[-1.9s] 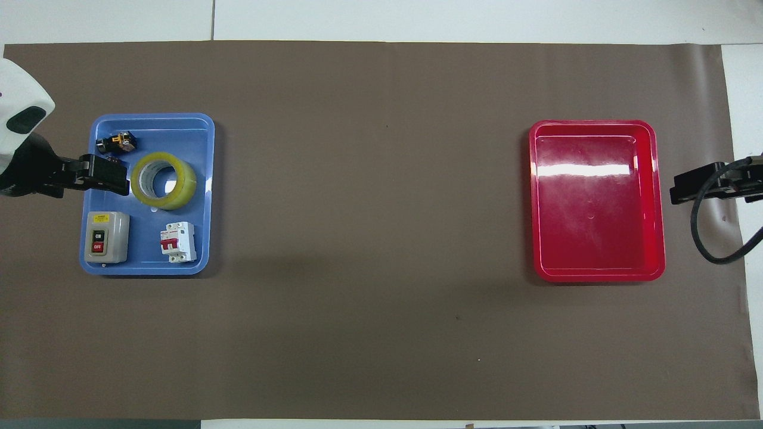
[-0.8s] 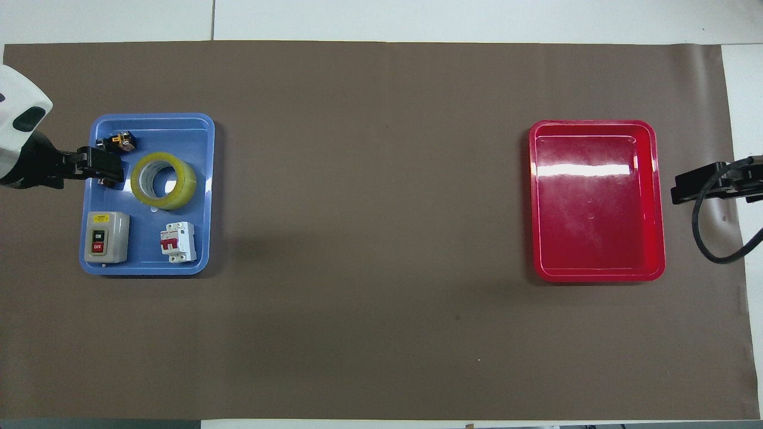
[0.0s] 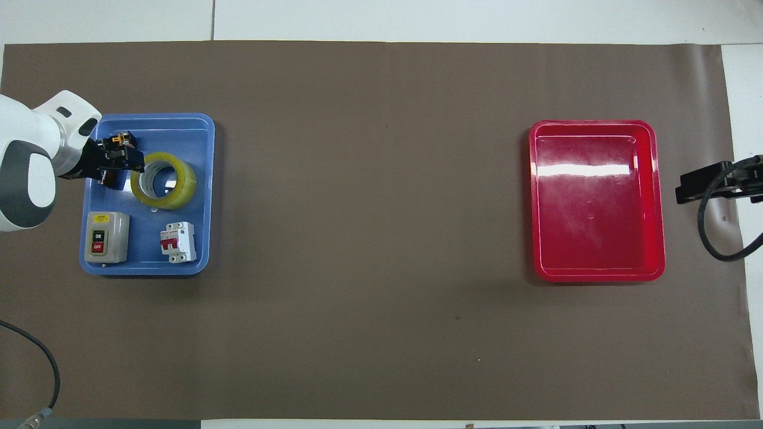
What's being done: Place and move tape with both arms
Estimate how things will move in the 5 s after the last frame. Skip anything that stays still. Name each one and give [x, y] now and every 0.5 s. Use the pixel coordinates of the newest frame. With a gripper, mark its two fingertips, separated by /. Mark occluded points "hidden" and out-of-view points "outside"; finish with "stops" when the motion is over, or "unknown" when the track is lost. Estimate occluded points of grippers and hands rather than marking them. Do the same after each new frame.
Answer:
yellow tape roll: [163, 180] [163, 180] [161, 181] [162, 165] [304, 162] [377, 181] stops
robot's left gripper: [137, 166]/[97, 173] [146, 178]/[108, 184] [141, 184]/[132, 185] [127, 173]/[117, 175] [278, 158]/[268, 163] [360, 188]/[352, 192] [366, 186]/[345, 197] [250, 150]/[201, 171] [130, 187]/[70, 192] [130, 212]/[69, 217] [119, 209]/[57, 215]
robot's right gripper: [752, 194]/[683, 195] [752, 194]/[683, 195] [752, 194]/[682, 195] [752, 194]/[682, 195] [752, 194]/[682, 195] [752, 194]/[682, 195] [749, 195]/[680, 196] [694, 170]/[630, 175] [487, 171]/[436, 172] [425, 183]/[382, 188] [419, 177]/[382, 183]

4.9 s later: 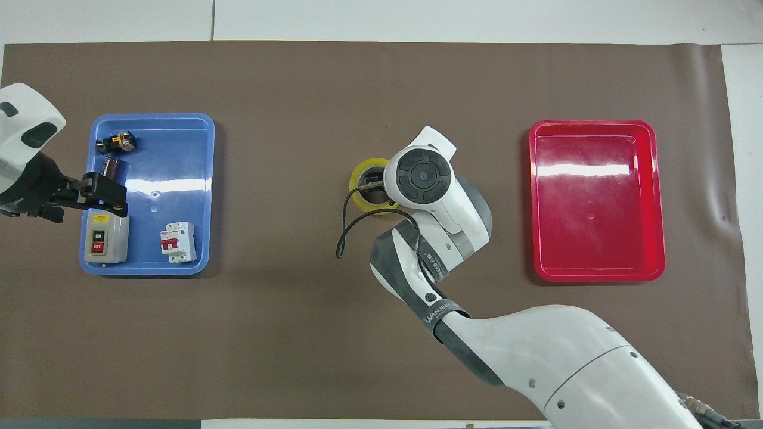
yellow tape roll: [377, 187] [394, 173] [466, 160] [572, 163] [602, 186] [597, 202] stops
robot's left gripper: [120, 209]/[59, 215] [105, 201]/[43, 209] stops
robot's right gripper: [421, 177]/[381, 183] [407, 179]/[397, 181] [486, 144]/[476, 145] [610, 149]/[601, 153] [624, 184]/[616, 187] [618, 190]/[610, 193] [627, 186]/[601, 196] [700, 166]/[644, 167] outside/[722, 189] outside/[713, 190] [755, 197]/[682, 192]

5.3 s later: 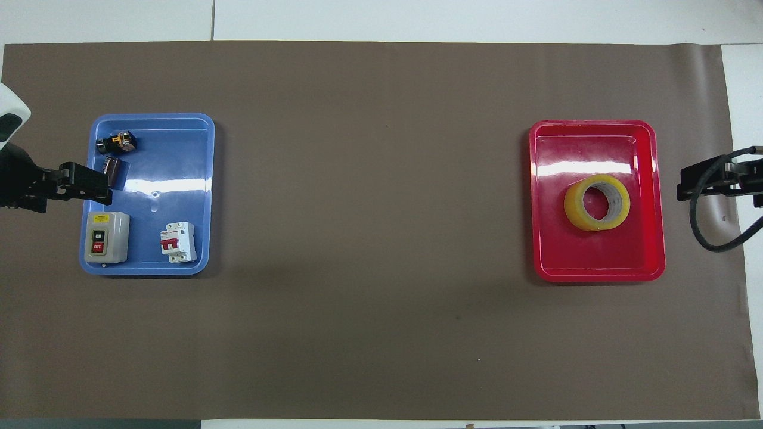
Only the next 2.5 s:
robot's right gripper: [756, 198]/[683, 192] outside/[691, 192] [761, 198]/[688, 192] outside/[696, 191] stops

